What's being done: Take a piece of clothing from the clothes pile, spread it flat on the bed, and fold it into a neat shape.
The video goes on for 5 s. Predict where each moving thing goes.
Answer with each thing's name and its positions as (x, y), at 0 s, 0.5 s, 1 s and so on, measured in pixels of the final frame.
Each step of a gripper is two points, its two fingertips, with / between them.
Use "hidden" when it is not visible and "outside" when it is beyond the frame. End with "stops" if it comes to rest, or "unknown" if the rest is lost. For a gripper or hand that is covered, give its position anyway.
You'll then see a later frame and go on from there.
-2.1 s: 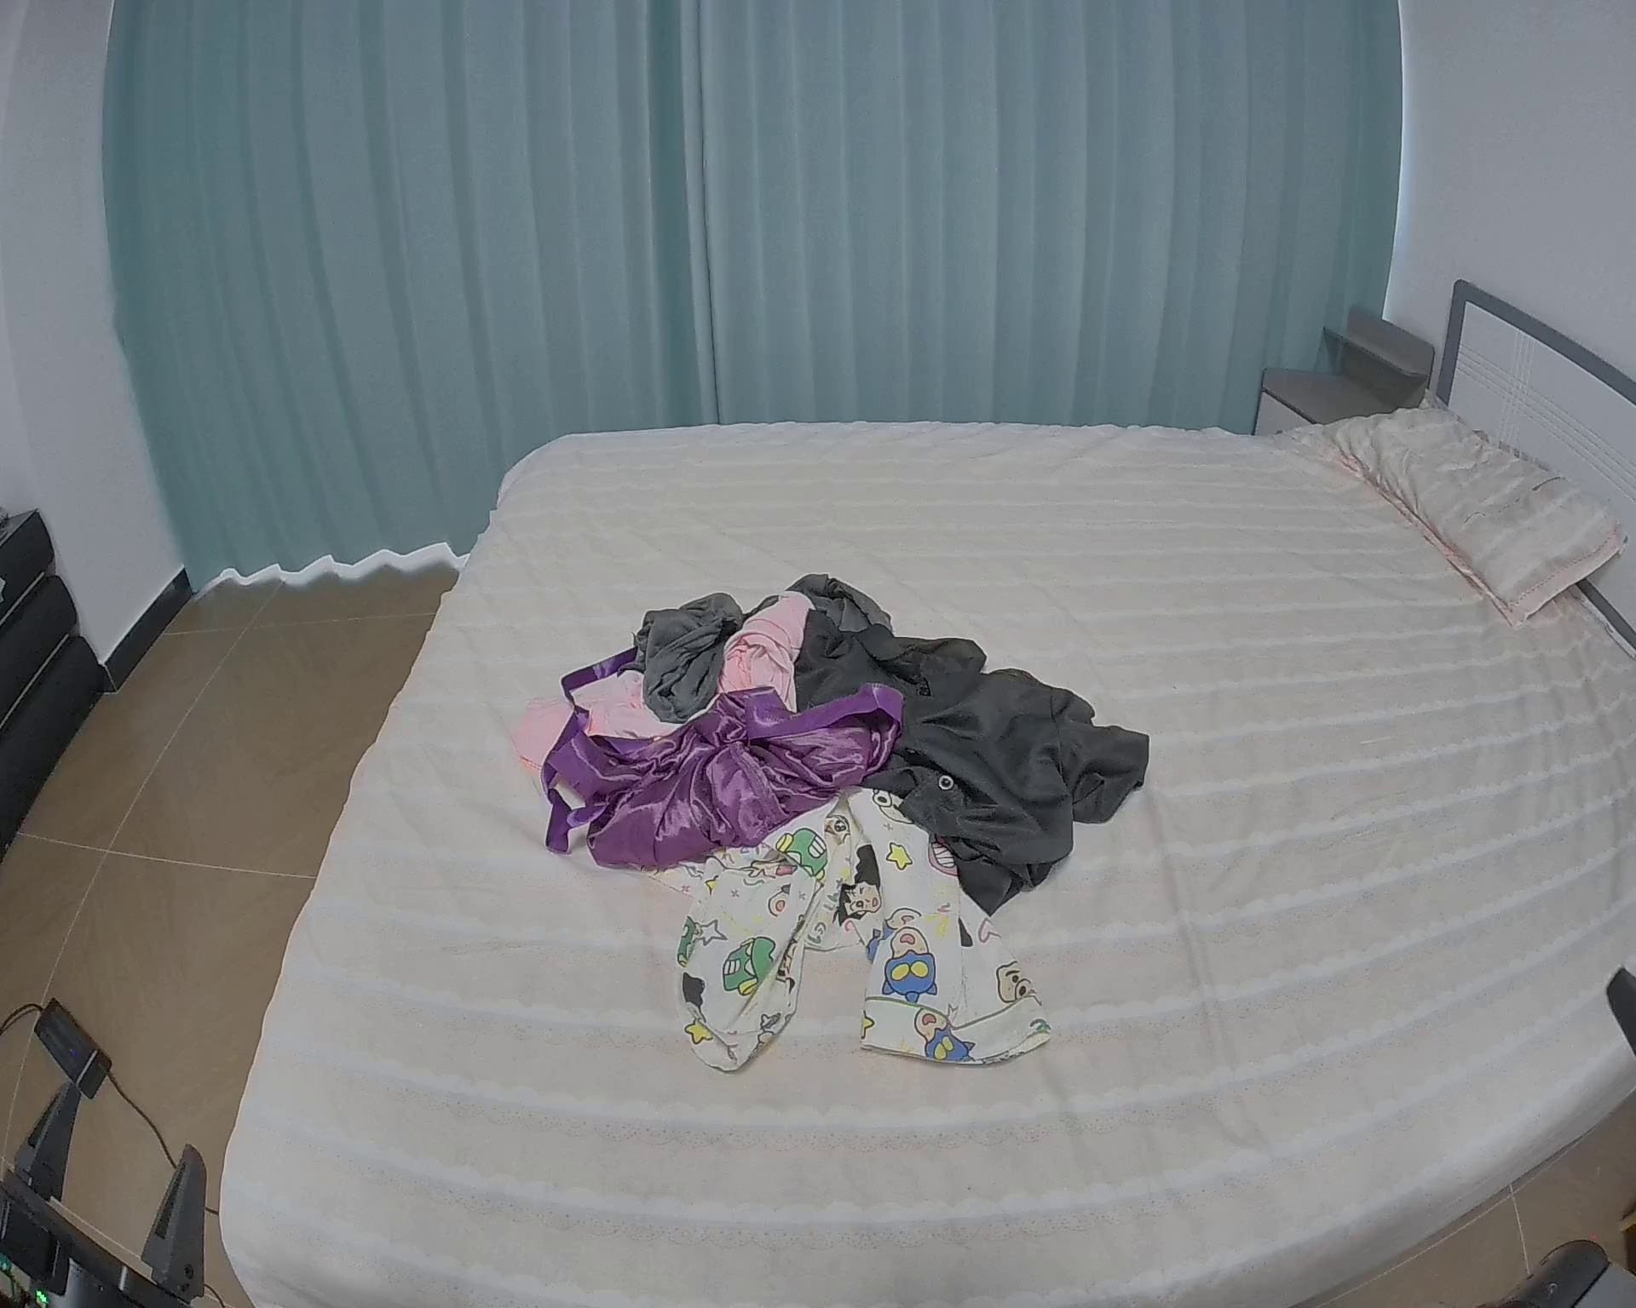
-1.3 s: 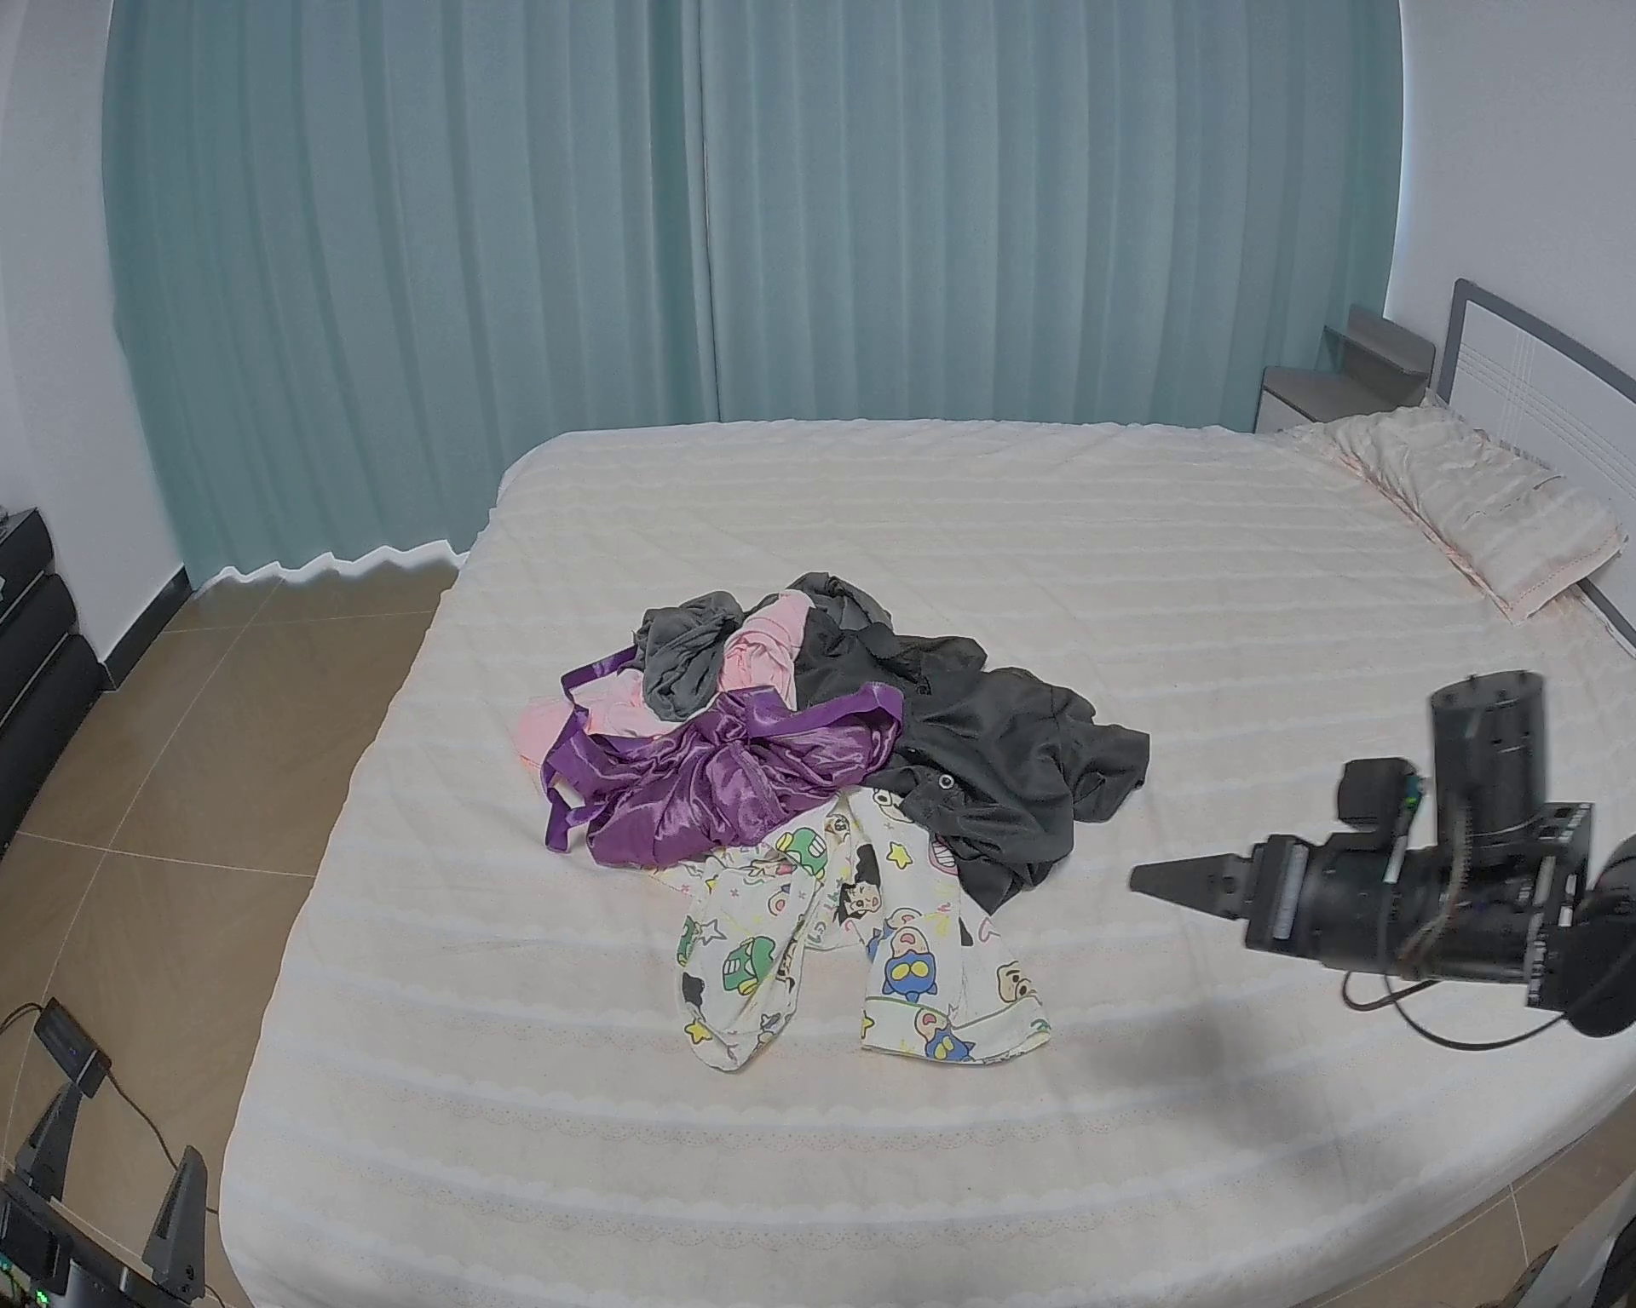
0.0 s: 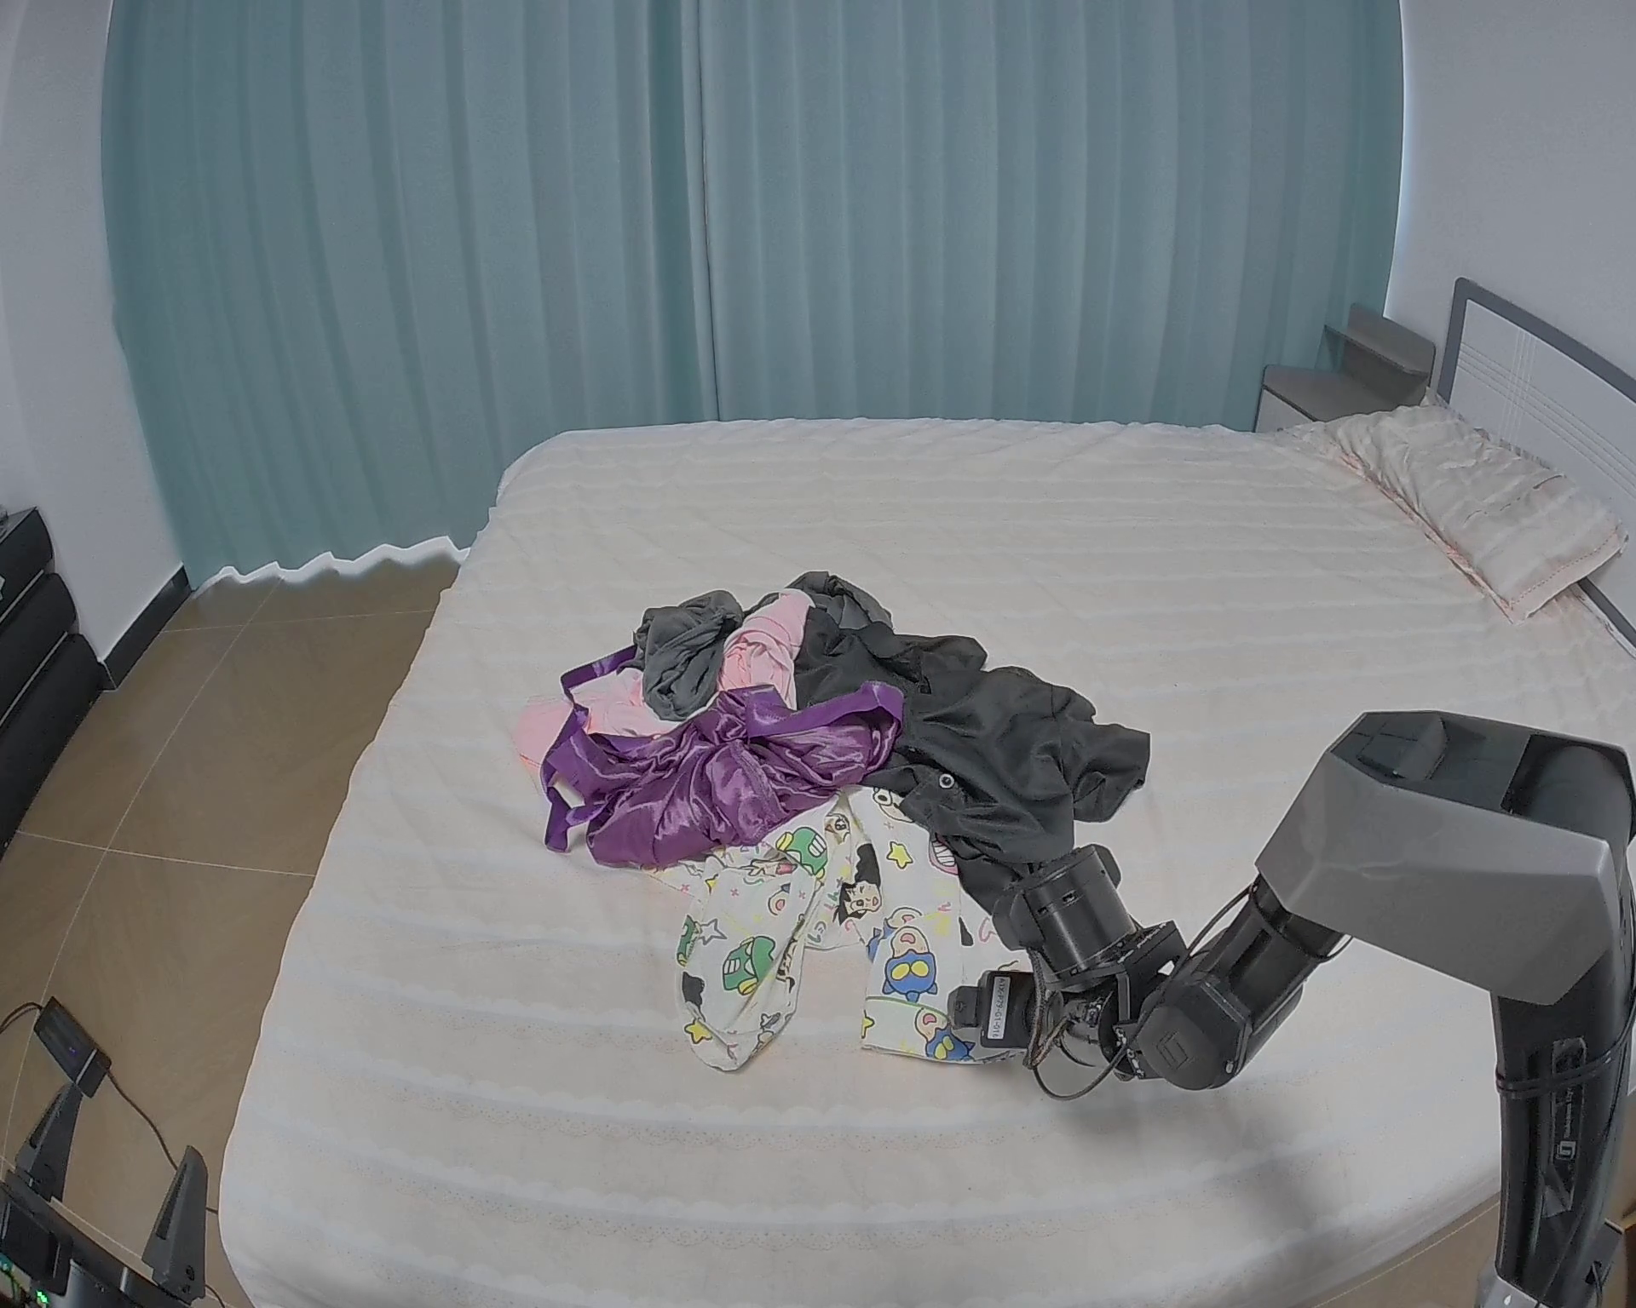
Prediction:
robot's right gripper: (961, 996)/(1079, 1002) (933, 1023)/(1007, 1019) (983, 1025)/(990, 1024) (939, 1019)/(1038, 1013) (904, 1044)/(1018, 1034) (960, 1037)/(966, 1037) (1015, 1088)/(1021, 1087) (961, 1035)/(1087, 1017) (912, 1028)/(1036, 1014) (965, 1022)/(971, 1022) (1013, 1065)/(1019, 1064)

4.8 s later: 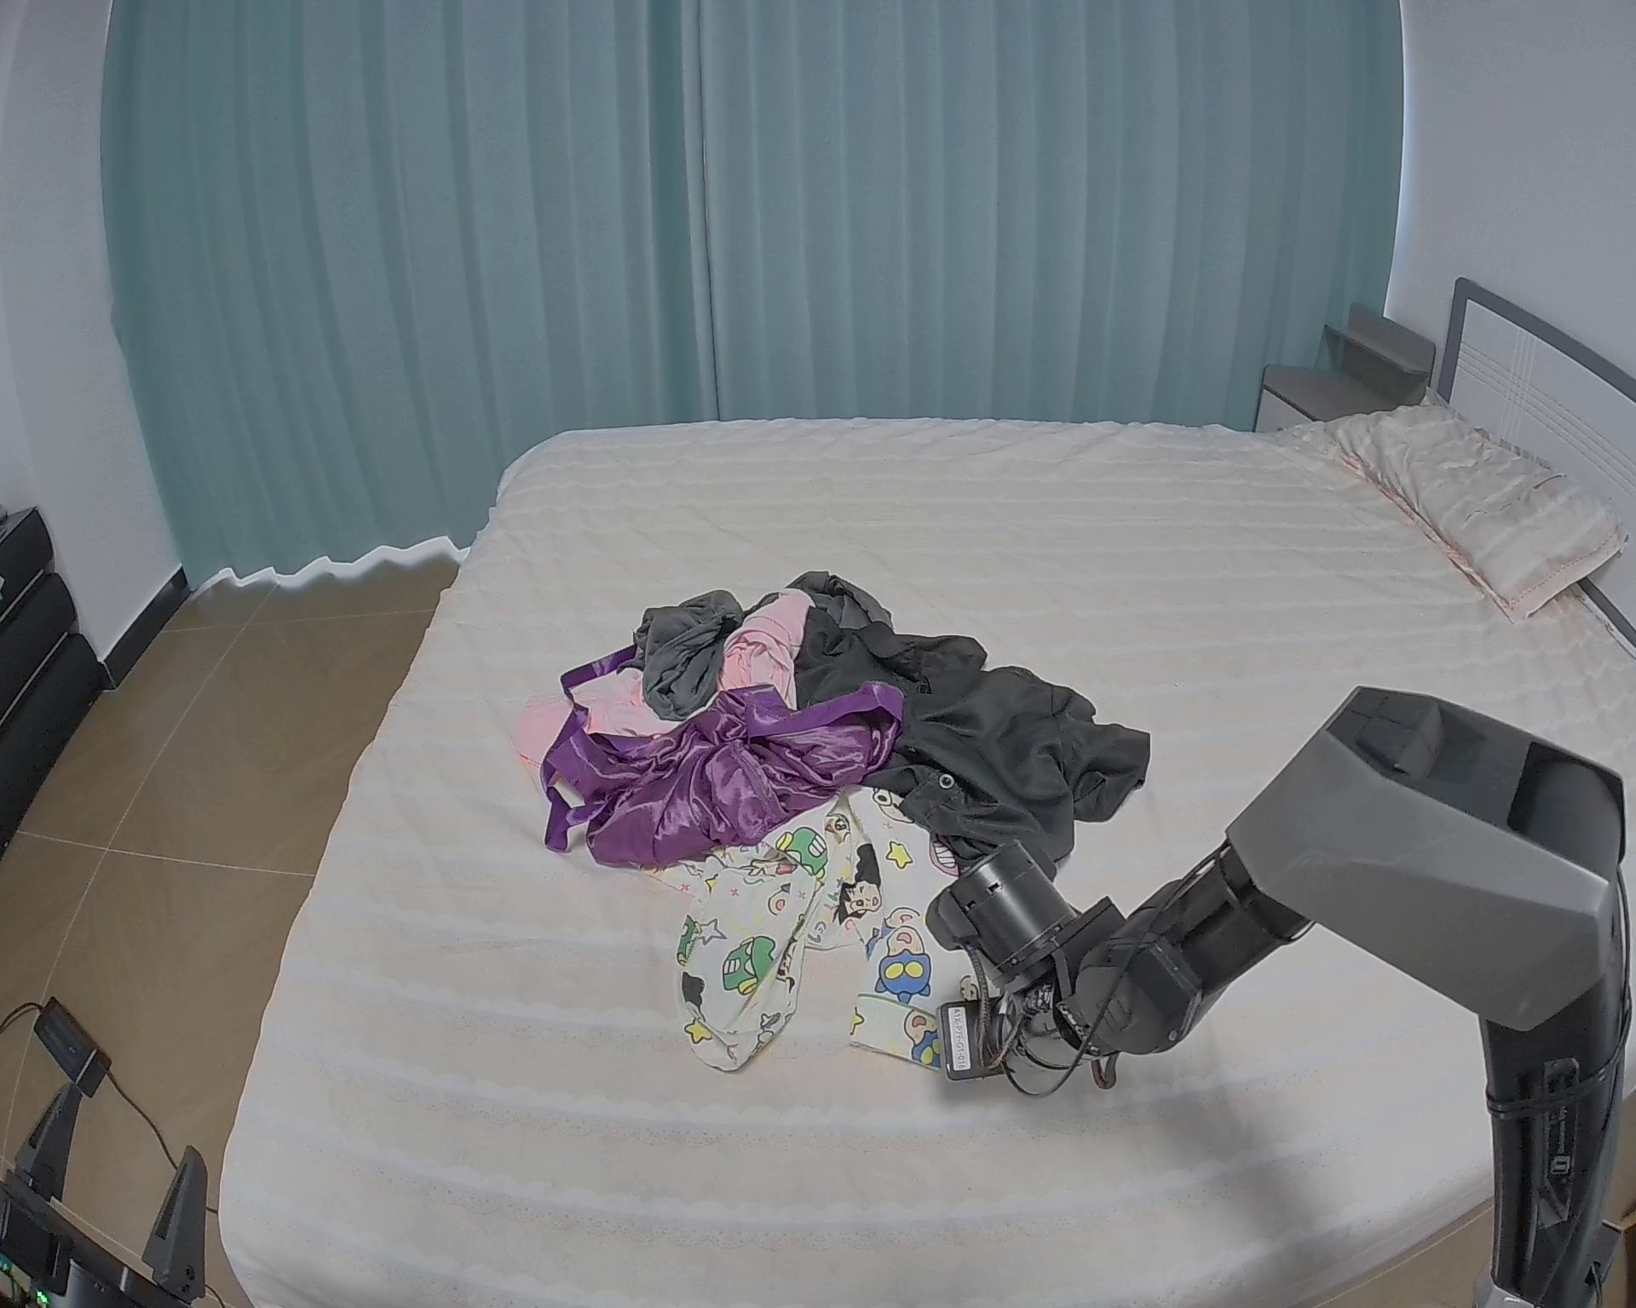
white cartoon-print shirt: (854, 915) (867, 935) (884, 958) (890, 931) (895, 904) (956, 833) (986, 831) (1006, 816) (1016, 810) (1017, 847) (1005, 879)
robot's left gripper: (79, 1090)/(193, 1151) (78, 1089)/(193, 1150) (37, 1027)/(143, 1115) (218, 966)/(325, 1065) (457, 934)/(574, 1000) (668, 964)/(792, 1015) (737, 984)/(860, 1030) (770, 955)/(892, 991) (751, 972)/(857, 993) (717, 945)/(722, 945) (604, 758)/(609, 757)
robot's right gripper: (985, 1043)/(991, 1042) (1054, 1108)/(1060, 1107) (1079, 1144)/(1085, 1142) (1093, 1025)/(1098, 1023) (1142, 855)/(1146, 856) (1220, 582)/(1222, 587) (1217, 511)/(1219, 516) (1221, 472)/(1223, 478) (1235, 438)/(1237, 445) (1250, 521)/(1253, 526) (1259, 607)/(1262, 611)

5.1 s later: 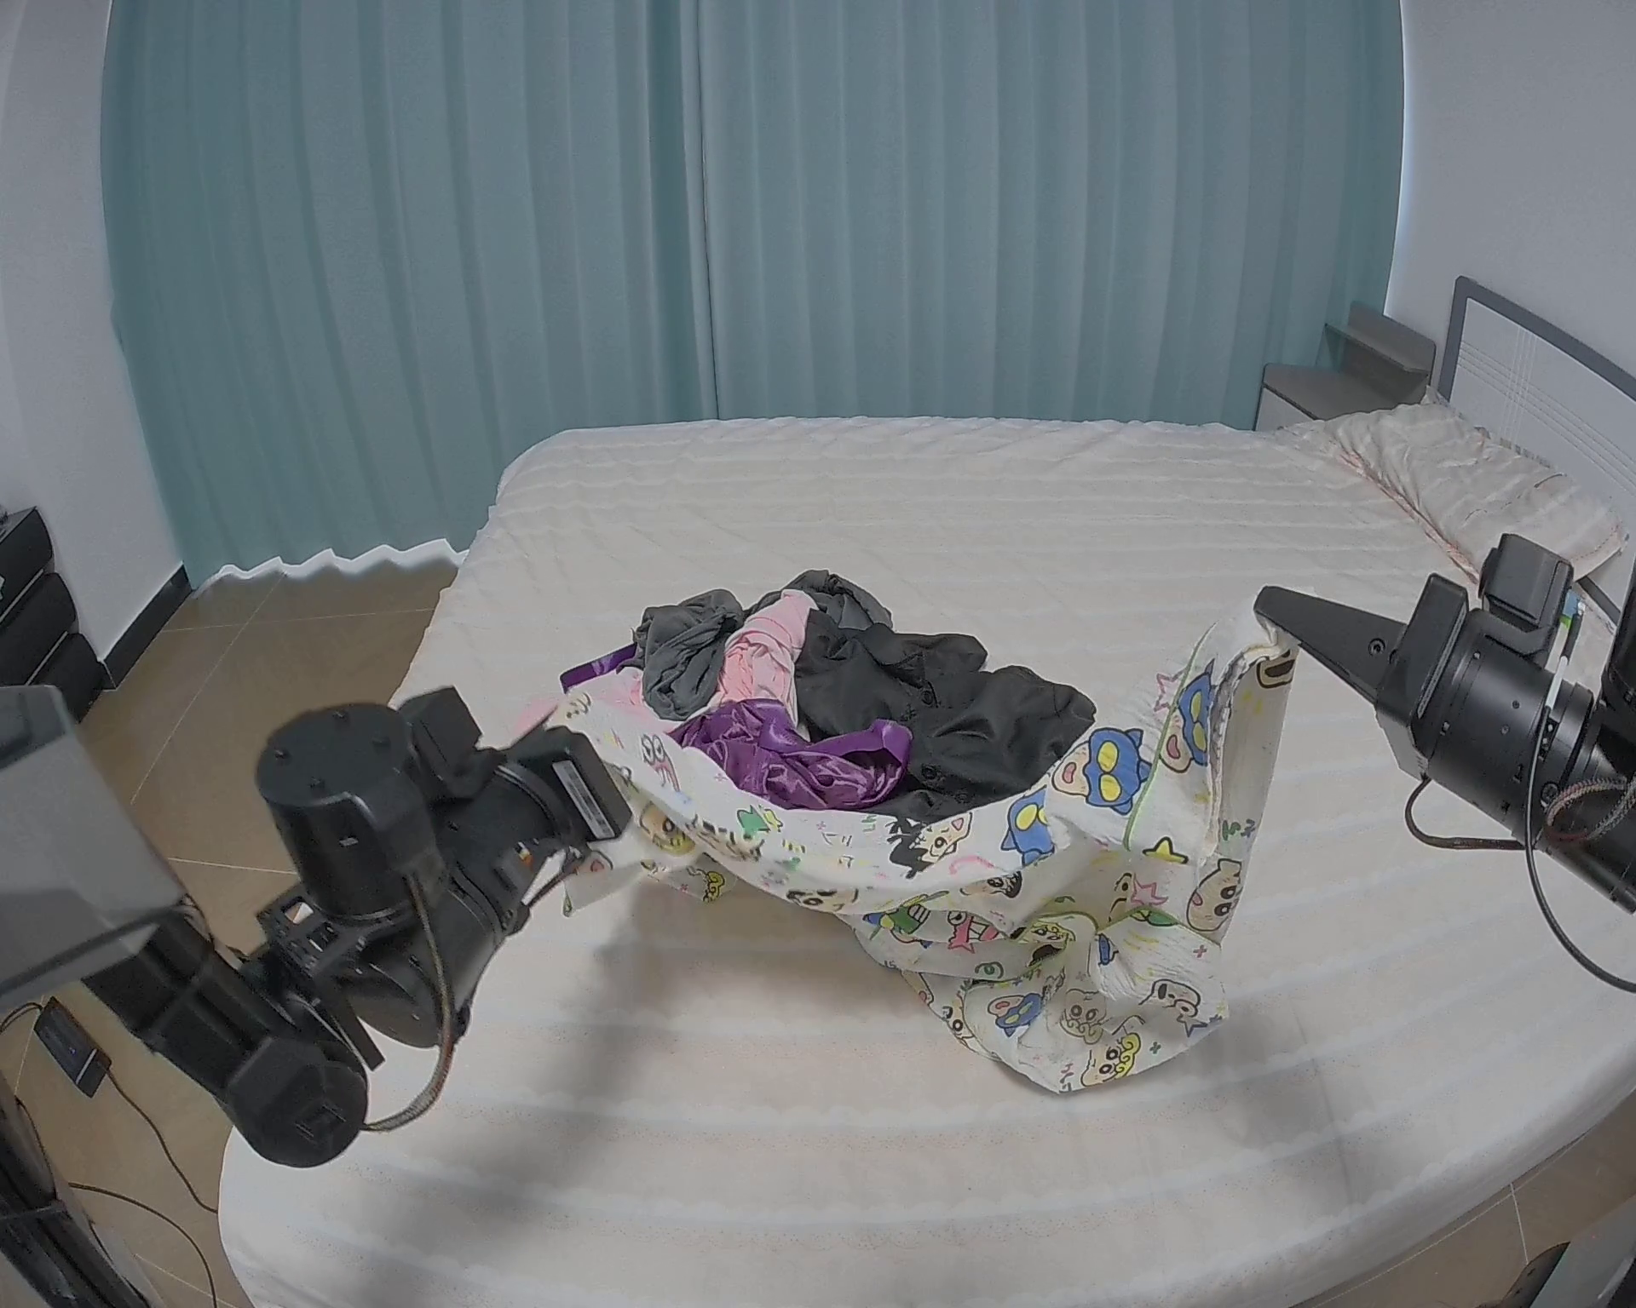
white cartoon-print shirt: (992, 874) (900, 771) (920, 932) (940, 955) (937, 923) (939, 915) (934, 914) (937, 913) (944, 919) (954, 922) (961, 927)
robot's left gripper: (577, 711)/(582, 709) (460, 493)/(465, 490) (636, 740)/(641, 738) (690, 816)/(696, 814) (682, 832)/(688, 831) (688, 845)/(694, 843) (702, 808)/(708, 806) (715, 775)/(721, 773) (722, 753)/(728, 751) (731, 735)/(738, 733) (742, 731)/(749, 729)
robot's right gripper: (1264, 600)/(1267, 605) (1311, 455)/(1313, 462) (1200, 686)/(1202, 692) (1192, 707)/(1194, 712) (1226, 698)/(1227, 704) (1232, 702)/(1234, 707) (1242, 689)/(1243, 695) (1296, 641)/(1297, 647) (1338, 613)/(1339, 619) (1374, 590)/(1375, 597) (1376, 591)/(1376, 597)

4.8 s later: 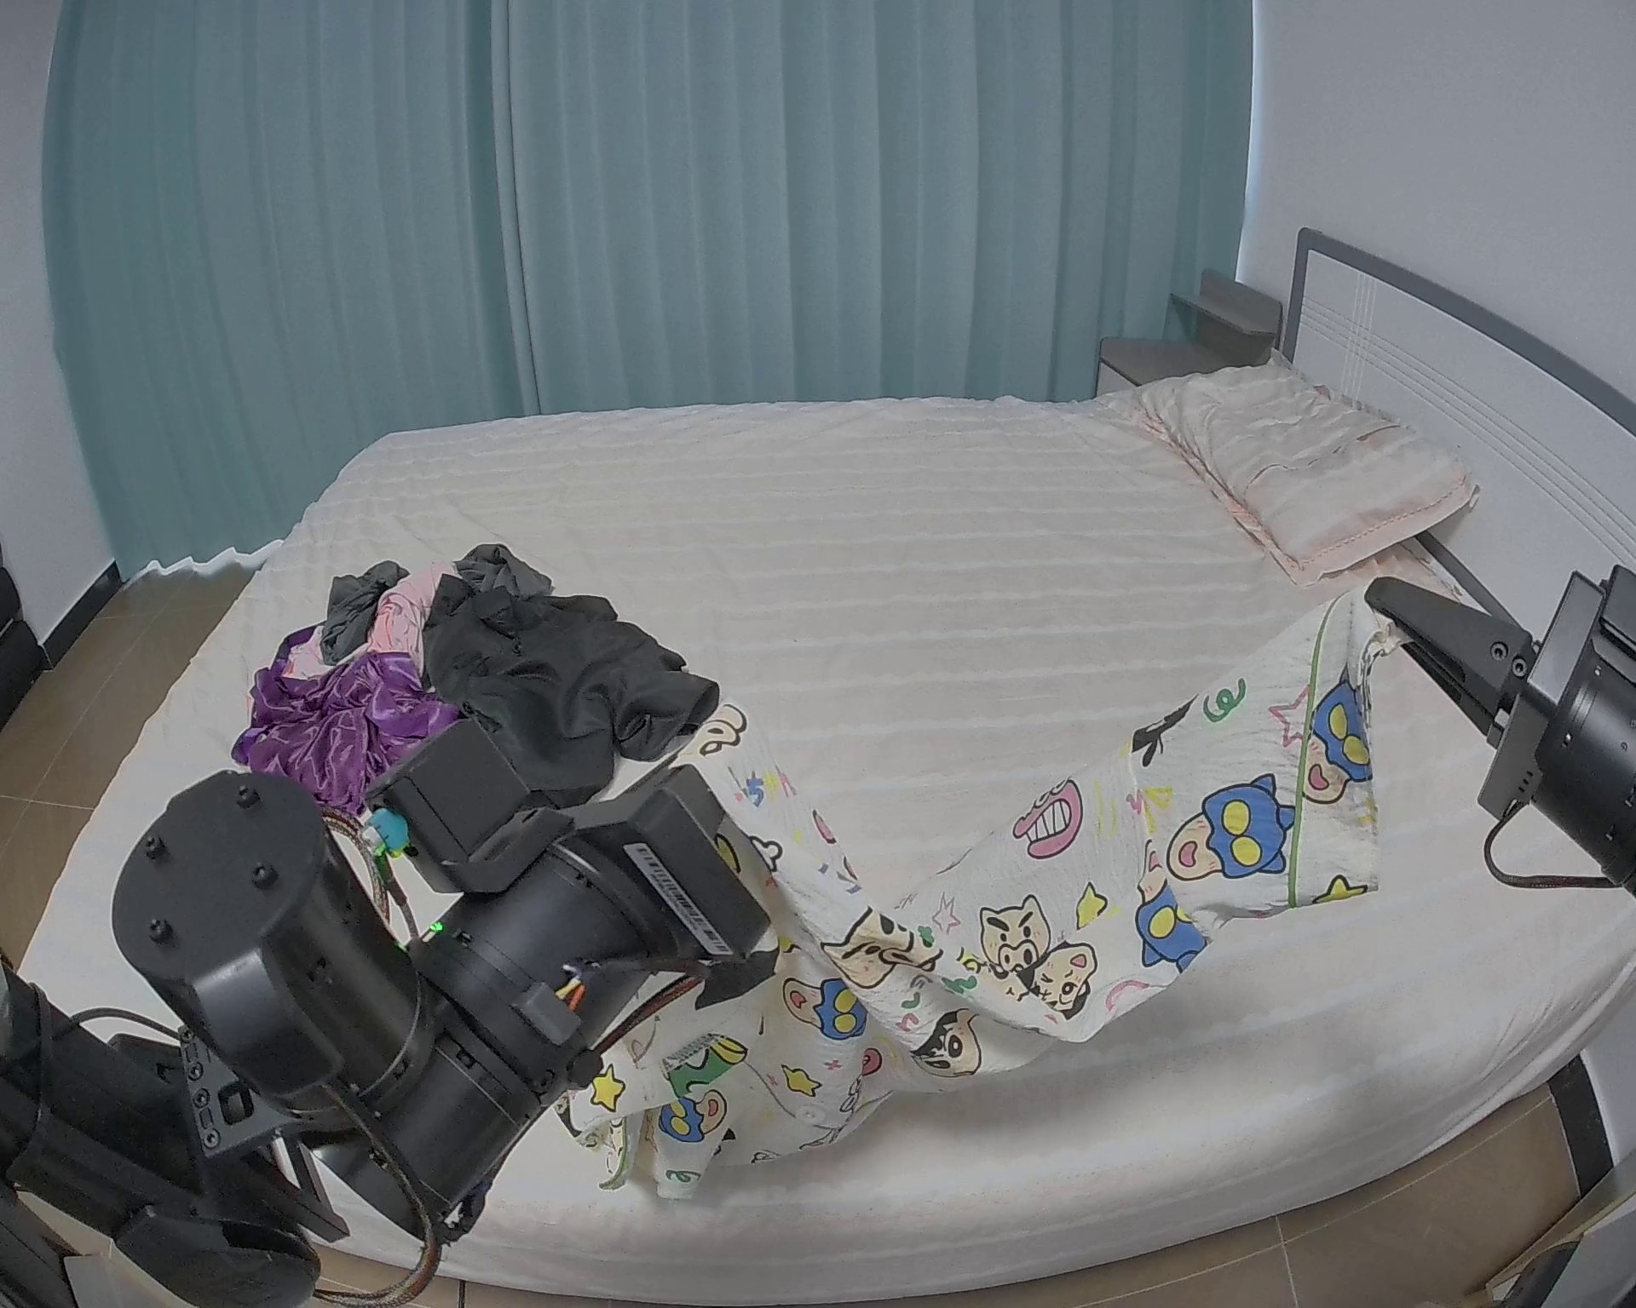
white cartoon-print shirt: (961, 925) (961, 931) (963, 951) (987, 983) (1017, 1027) (971, 1098) (1017, 1073) (987, 984) (964, 920) (959, 925) (946, 945)
robot's left gripper: (738, 730)/(744, 729) (741, 733)/(748, 731) (728, 752)/(734, 750) (713, 782)/(719, 781) (556, 690)/(563, 689) (403, 689)/(407, 688) (481, 815)/(487, 814) (555, 782)/(561, 780) (567, 687)/(573, 684) (615, 666)/(620, 663) (648, 672)/(653, 669)
robot's right gripper: (1376, 590)/(1376, 596) (1375, 592)/(1375, 598) (1374, 620)/(1374, 627) (1418, 700)/(1417, 705) outside outside (1568, 507)/(1564, 511) (1430, 435)/(1430, 440) (1393, 390)/(1394, 395) (1350, 368)/(1351, 372) (1285, 418)/(1287, 423)

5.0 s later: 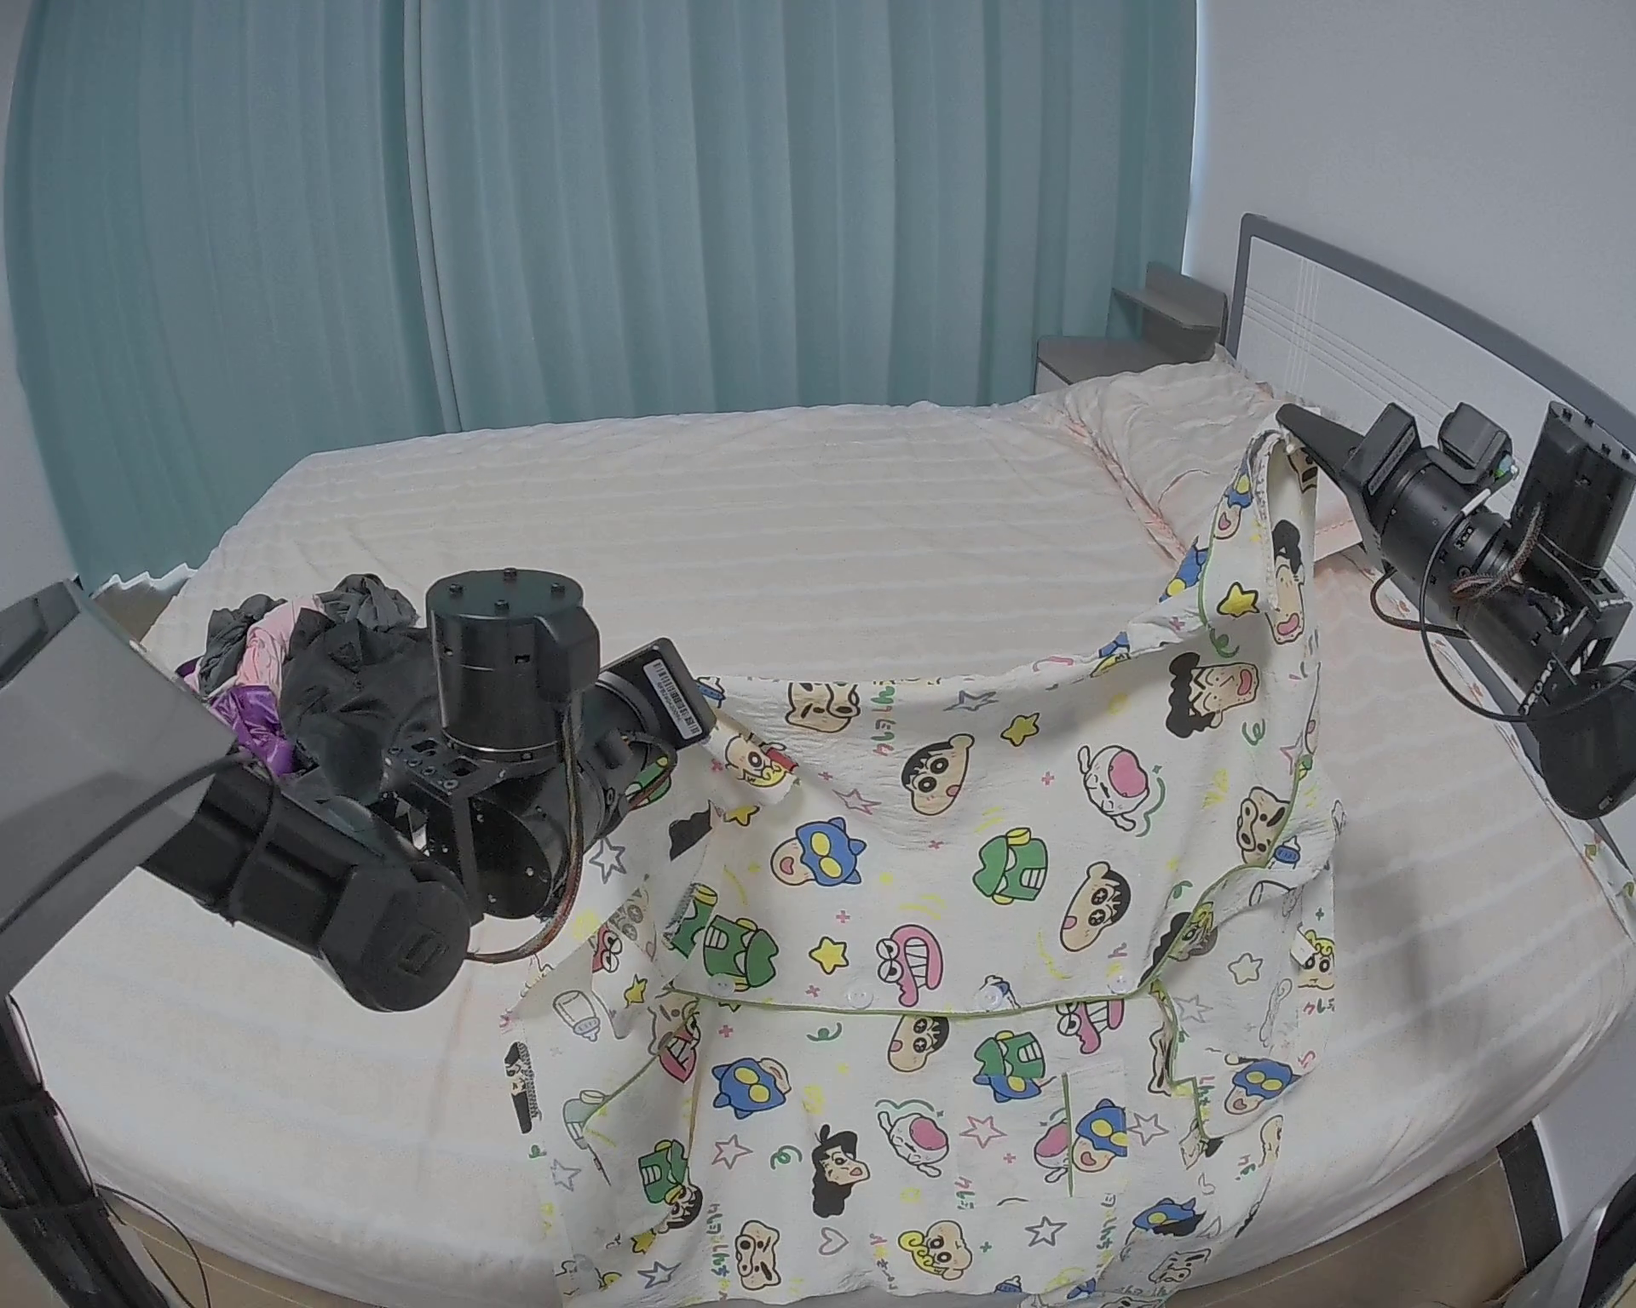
white cartoon-print shirt: (946, 945) (941, 976) (920, 1007) (917, 1038) (915, 1063) (915, 1063) (915, 1063) (915, 1063) (917, 1063) (925, 1063) (949, 1062)
robot's left gripper: (648, 672)/(653, 669) (684, 726)/(688, 724) (679, 761)/(691, 756) (590, 788)/(688, 744) (520, 797)/(616, 760) (528, 800)/(624, 753) (531, 887)/(624, 819) (561, 955)/(647, 872) (559, 959)/(644, 877) (559, 970)/(646, 890) (569, 991)/(659, 915)
robot's right gripper: (1285, 418)/(1287, 423) (1249, 489)/(1252, 493) (1183, 582)/(1190, 590) (1110, 607)/(1175, 673) (1132, 716)/(1200, 774) (1208, 831)/(1279, 866) (1224, 937)/(1297, 945) (1209, 1014)/(1287, 998) (1232, 1019)/(1238, 1018) (1294, 989)/(1297, 989) (1348, 950)/(1352, 950)

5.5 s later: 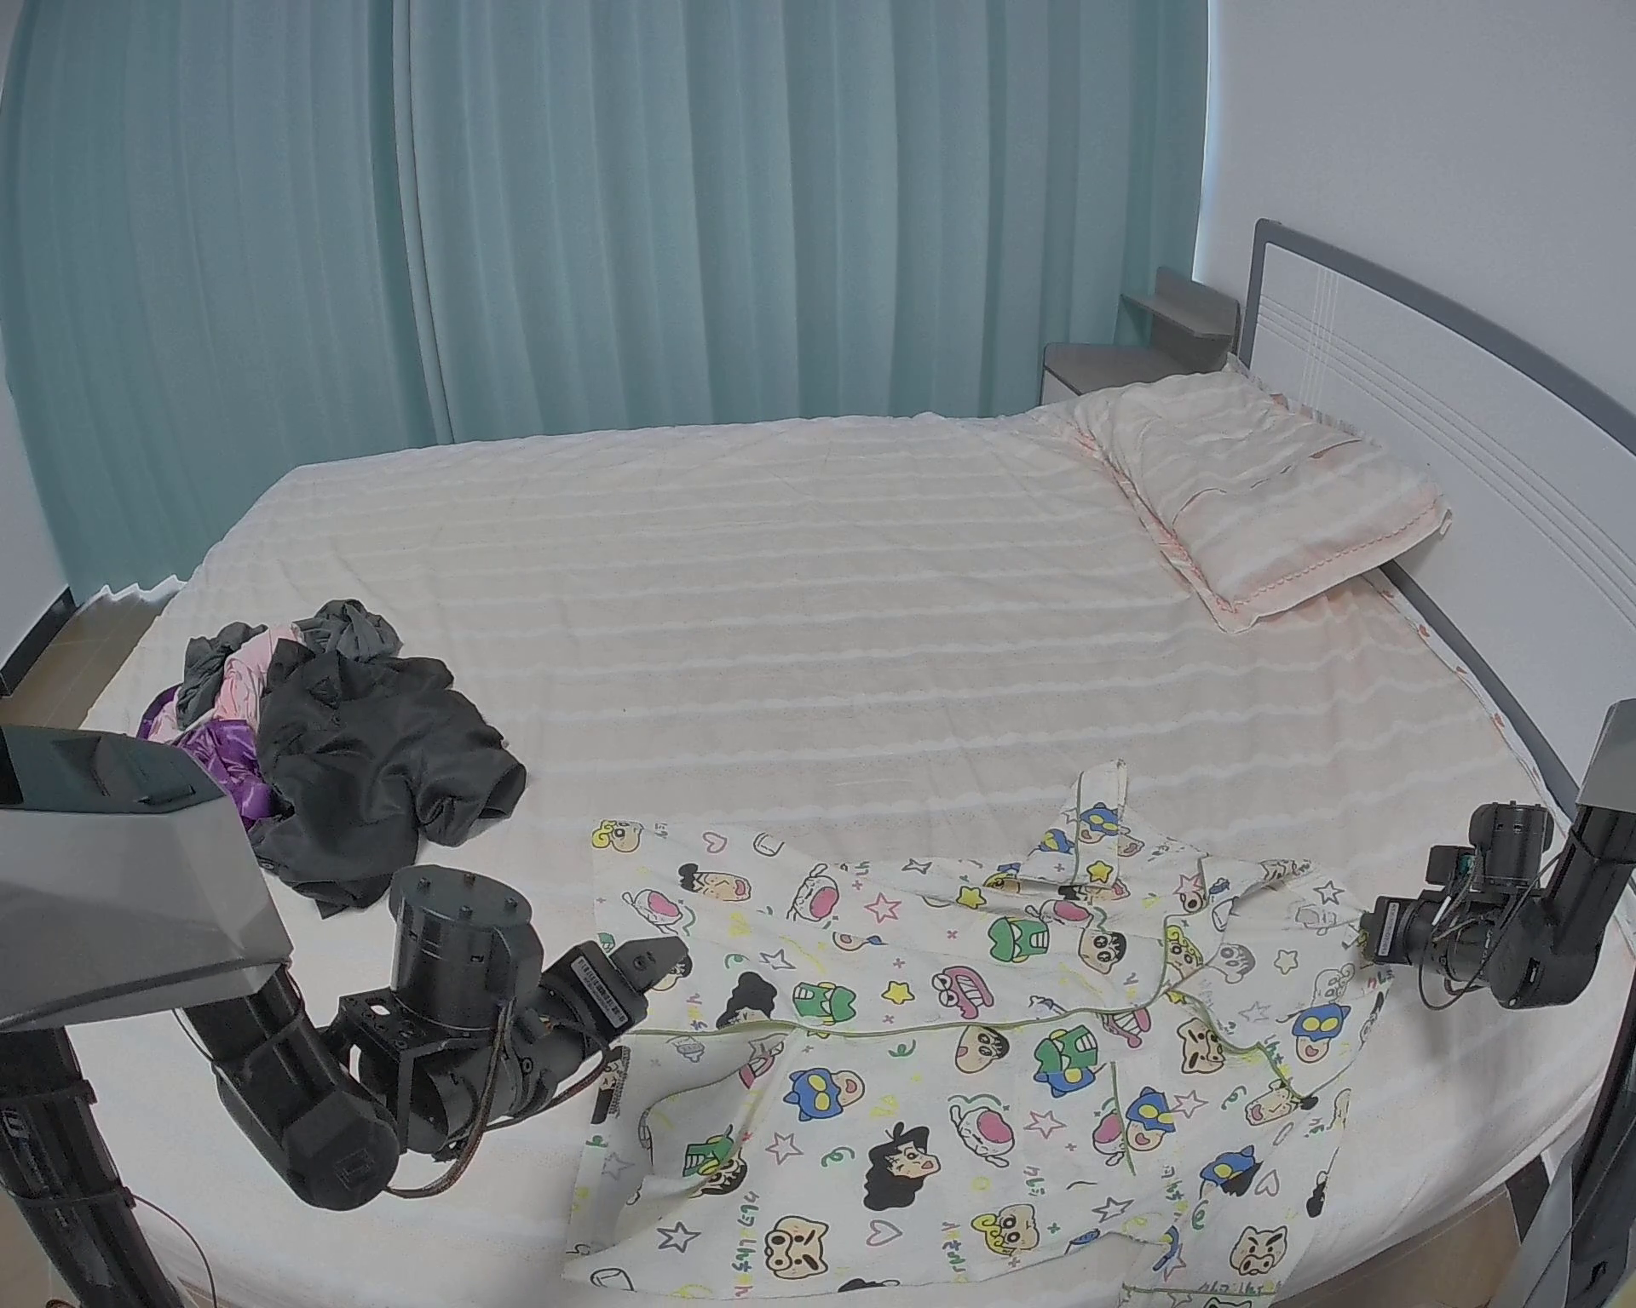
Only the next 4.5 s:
robot's left gripper: (581, 1019)/(675, 948) (605, 1108)/(710, 1053) (626, 1128)/(738, 1083) (636, 1136)/(751, 1097) (674, 1114)/(679, 1113) (646, 1056)/(652, 1055) (629, 1013)/(635, 1012) (567, 1022)/(673, 989) (543, 1010)/(641, 952) (540, 1013)/(627, 941)
robot's right gripper: (1367, 919)/(1373, 920) (1335, 911)/(1406, 933) (1342, 910)/(1409, 939) (1337, 909)/(1403, 939) (1337, 904)/(1402, 935) (1339, 905)/(1405, 935) (1339, 906)/(1405, 936) (1339, 906)/(1405, 936) (1323, 856)/(1389, 888) (1261, 748)/(1317, 821)

